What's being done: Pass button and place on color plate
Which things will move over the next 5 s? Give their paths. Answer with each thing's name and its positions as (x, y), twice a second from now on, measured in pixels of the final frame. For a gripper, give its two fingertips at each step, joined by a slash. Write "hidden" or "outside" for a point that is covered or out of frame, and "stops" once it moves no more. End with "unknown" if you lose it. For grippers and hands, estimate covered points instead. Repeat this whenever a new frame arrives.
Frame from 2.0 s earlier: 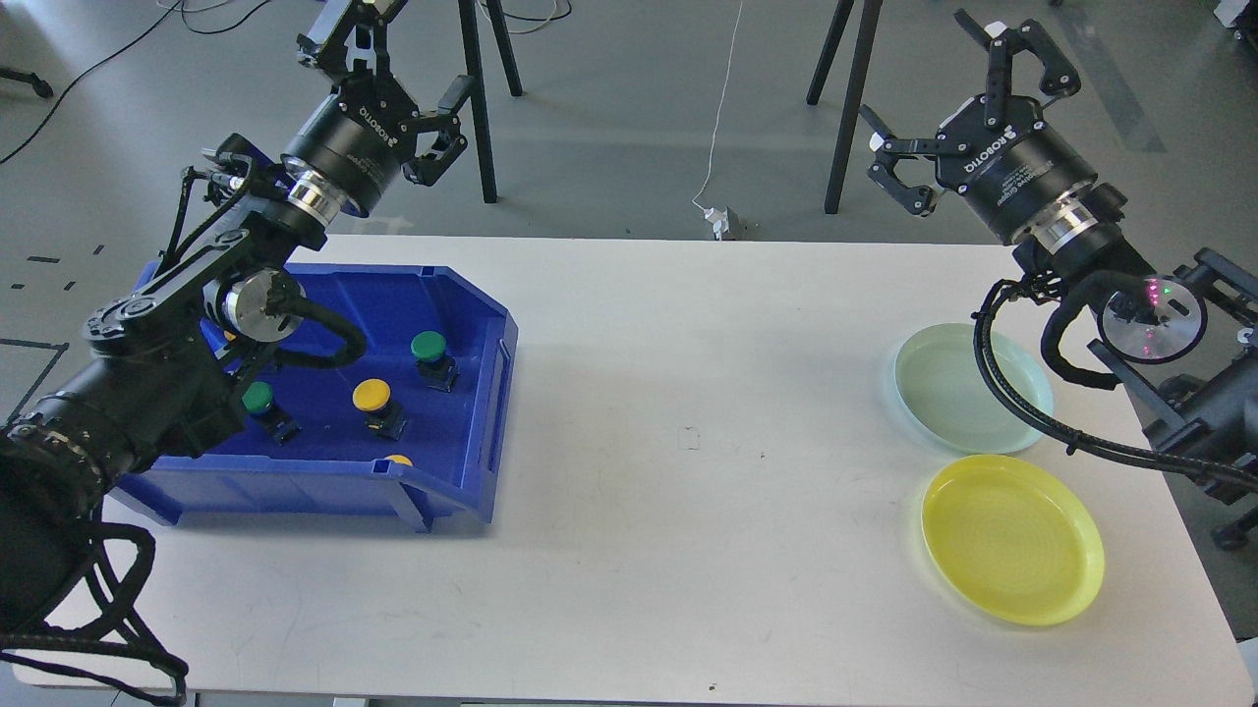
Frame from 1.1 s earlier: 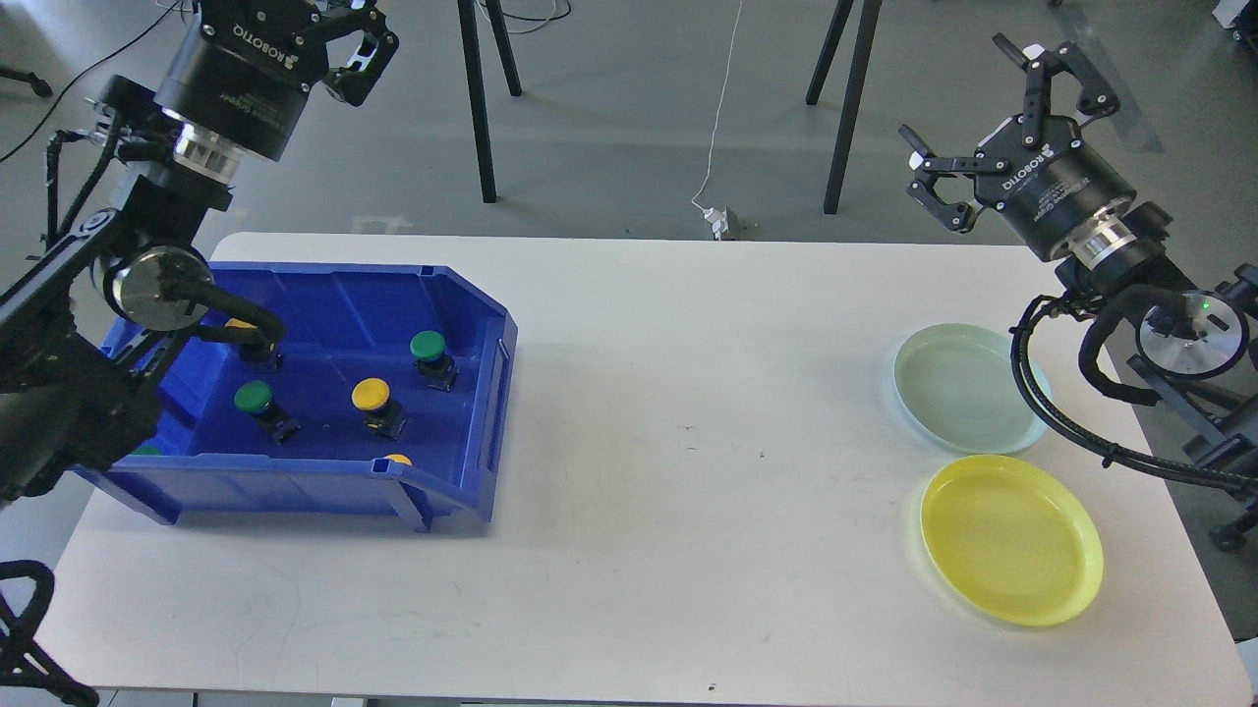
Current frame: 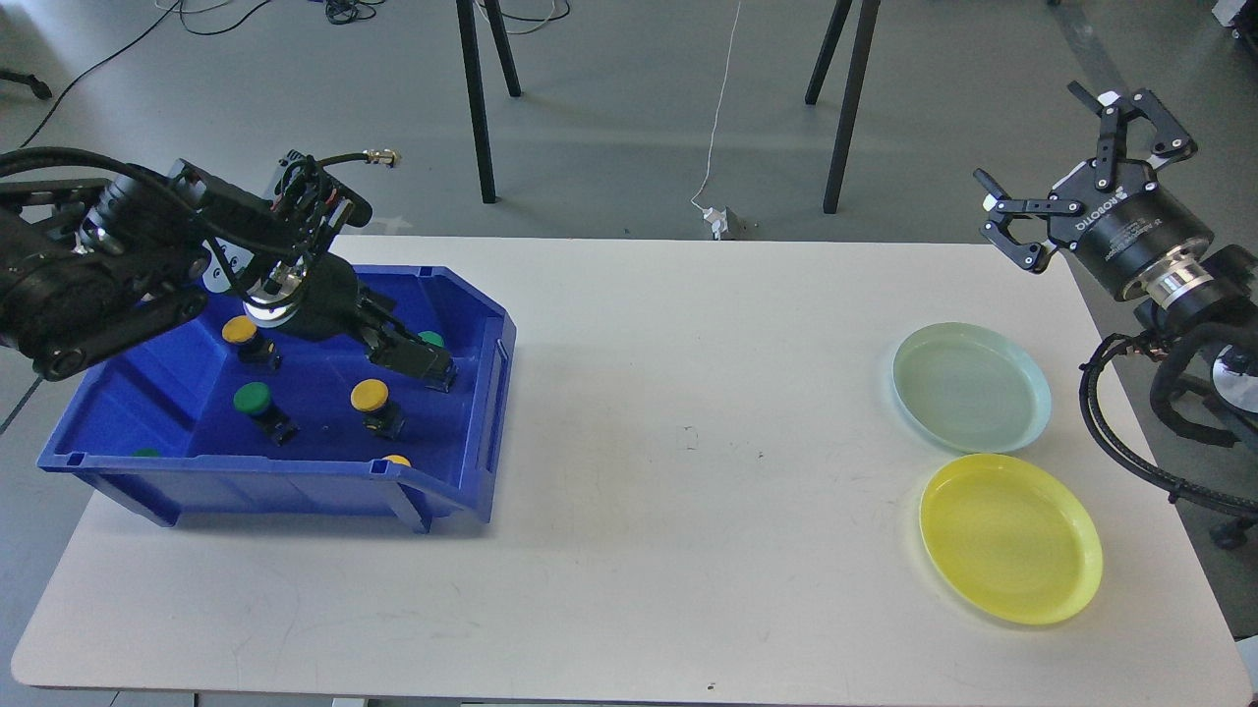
yellow push button: (377, 409) (377, 409) (377, 409) (377, 405) (346, 350) (498, 136) (607, 183) (653, 204) (652, 205) (651, 208) (678, 230)
robot's left gripper: (431, 352)/(379, 307) (388, 391)/(333, 351) (386, 413)/(334, 377) (376, 400)/(353, 384) (337, 348)/(332, 346) (467, 124)/(465, 128) (629, 197)/(628, 204) (631, 201)/(630, 209) (630, 203)/(629, 210) (630, 203)/(629, 210) (621, 179)/(617, 237)
robot's right gripper: (1071, 88)/(983, 167) (1068, 110)/(982, 186) (1066, 120)/(982, 196) (1064, 137)/(981, 211) (1096, 112)/(1004, 186) (1112, 133)/(1026, 215) (967, 154)/(901, 250) (780, 141)/(742, 241) (710, 140)/(685, 239) (670, 187)/(666, 213) (668, 201)/(668, 202)

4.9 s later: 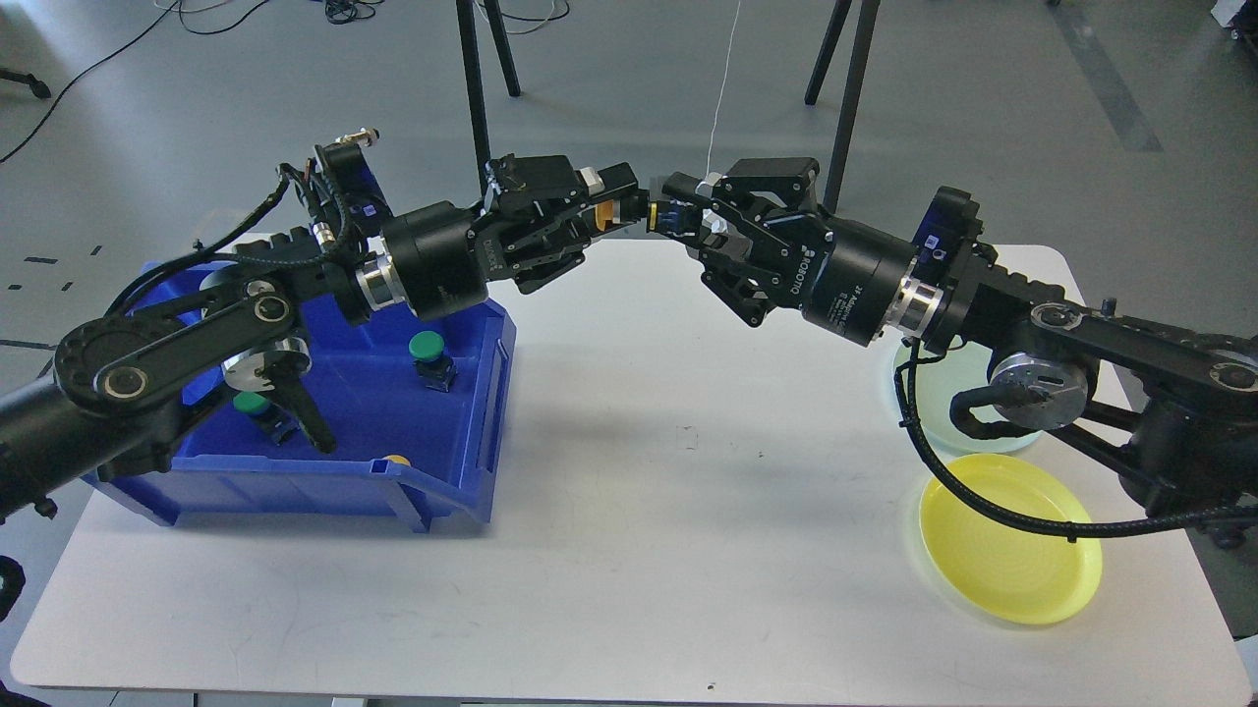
yellow push button: (651, 210) (800, 321) (949, 433) (1023, 539) (1003, 527) (969, 515) stops
green push button: (265, 410) (265, 410) (265, 410) (265, 410) (265, 410) (265, 410) (265, 410) (268, 409) (271, 380) (304, 323) (495, 143)
robot's left gripper: (624, 184)/(620, 232) (593, 142)/(594, 213) (420, 267)/(379, 282) (319, 377)/(258, 356) (286, 404)/(221, 386) (288, 401)/(222, 385) (281, 409)/(228, 397) (256, 418)/(251, 416) (251, 380)/(247, 379) (257, 347)/(253, 346) (487, 155)/(486, 157)
robot's right gripper: (667, 203)/(667, 203) (772, 214)/(772, 215) (1041, 424)/(1041, 425) (1060, 508)/(1042, 579) (1093, 428)/(1057, 502) (1143, 267)/(1063, 338) (1179, 217)/(1074, 282) (1177, 239)/(1074, 303) (1181, 240)/(1078, 304) (1178, 248)/(1077, 311) (1044, 182)/(958, 272)

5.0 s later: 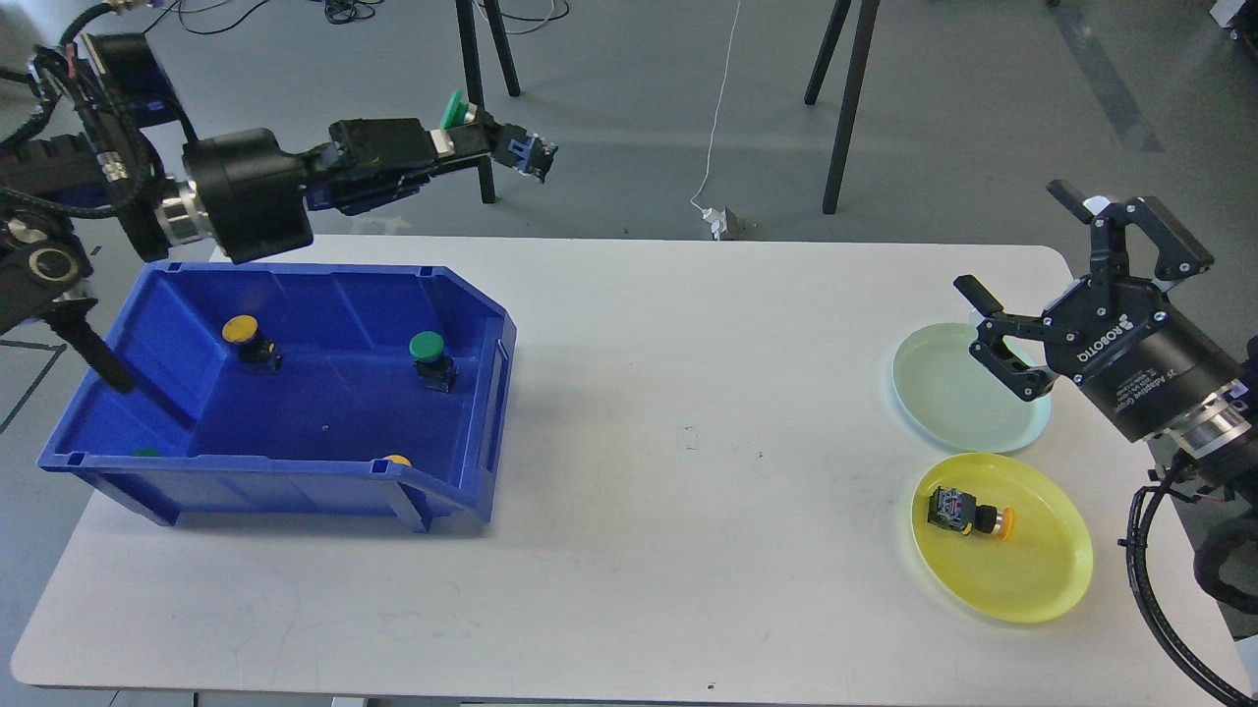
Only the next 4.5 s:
green push button: (499, 139) (637, 179) (637, 181) (639, 185) (636, 178) (633, 172) (631, 165) (793, 186) (953, 215) (1017, 386)
robot's left gripper: (493, 156)/(492, 158) (609, 198)/(608, 200) (612, 198)/(610, 201) (612, 202)/(611, 205) (613, 203)/(611, 206) (613, 208)/(611, 211) (612, 209)/(610, 213) (611, 185)/(595, 220) (499, 143)/(493, 196) (487, 163)/(481, 216)
robot's right gripper: (1041, 180)/(955, 270) (816, 156)/(771, 252) (772, 150)/(714, 248) (731, 147)/(673, 244) (702, 153)/(646, 247) (683, 161)/(651, 214) (668, 175)/(660, 188) (690, 168)/(687, 173) (999, 254)/(996, 256) (1070, 378)/(989, 409)

